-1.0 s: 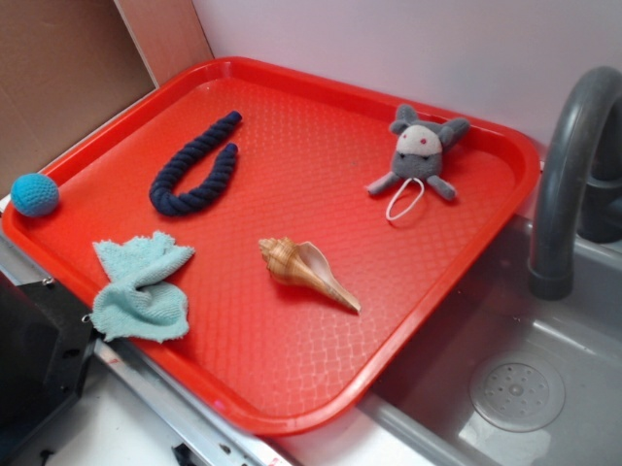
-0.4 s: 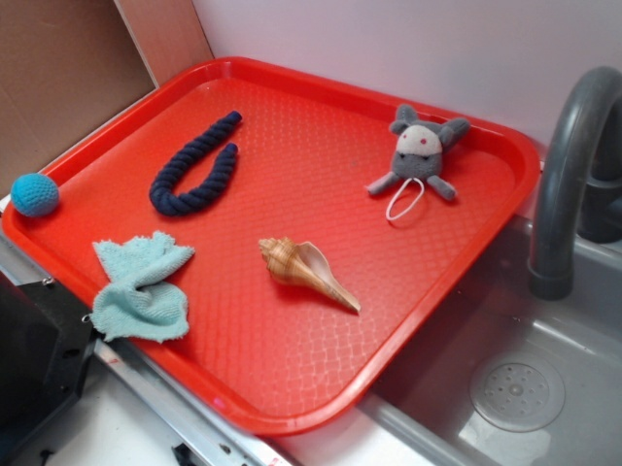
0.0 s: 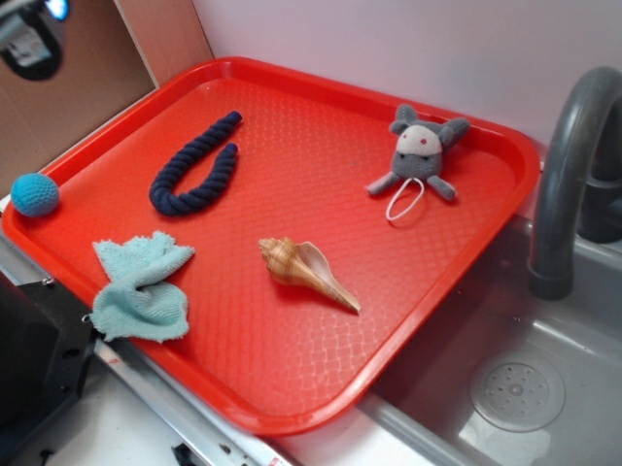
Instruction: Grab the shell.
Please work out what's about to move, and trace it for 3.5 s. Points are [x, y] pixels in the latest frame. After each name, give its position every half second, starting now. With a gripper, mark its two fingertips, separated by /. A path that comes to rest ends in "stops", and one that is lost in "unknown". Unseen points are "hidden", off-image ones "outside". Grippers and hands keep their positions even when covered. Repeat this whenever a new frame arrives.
tan conch shell: [305, 271] [305, 271] [305, 271] [305, 271] [307, 270] [312, 268] [208, 147] [103, 26]
robot's right gripper: [79, 20]/[77, 56] [244, 92]/[200, 146] [300, 168]/[248, 225] [319, 230]/[275, 285] [319, 253]/[281, 303] [319, 252]/[288, 294] [257, 116]/[259, 156] [96, 5]/[126, 13]

